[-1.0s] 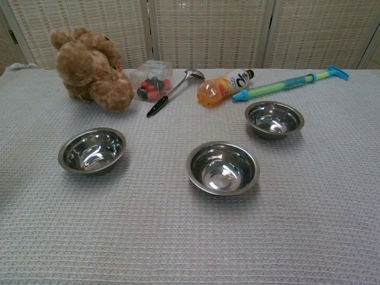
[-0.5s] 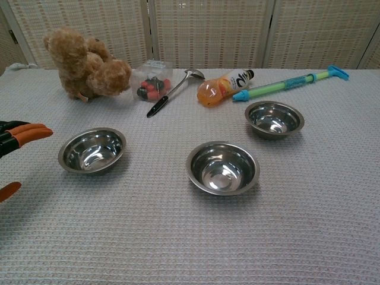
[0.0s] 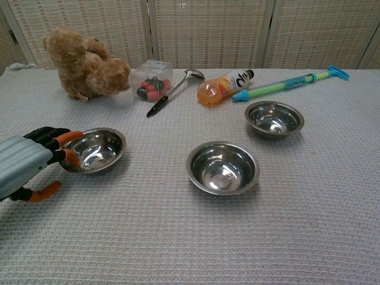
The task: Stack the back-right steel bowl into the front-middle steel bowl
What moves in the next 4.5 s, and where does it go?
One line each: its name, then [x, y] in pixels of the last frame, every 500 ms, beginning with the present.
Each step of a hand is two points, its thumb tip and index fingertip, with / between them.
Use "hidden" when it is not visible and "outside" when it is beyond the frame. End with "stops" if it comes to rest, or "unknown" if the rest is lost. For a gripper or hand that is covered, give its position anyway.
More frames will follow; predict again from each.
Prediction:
steel bowl: [93, 151] [95, 136] [173, 139] [226, 167] stops
steel bowl: [274, 120] [274, 120] [274, 120] [274, 120] [274, 120] [274, 120] [274, 120] [274, 117] [262, 111] [233, 139]
left robot hand: [59, 183]/[78, 165] [86, 162]/[88, 154] [156, 168]/[159, 162] [198, 183]/[218, 169] [161, 176]/[202, 132] [39, 151]/[69, 100] [8, 138]/[34, 88] [7, 141]/[36, 91] [3, 139]/[30, 88] [0, 137]/[23, 85]
right robot hand: outside outside outside outside outside [375, 129]/[349, 64] [299, 139]/[280, 111] [283, 136]/[283, 130] [272, 133]/[272, 127] [252, 165]/[250, 158]

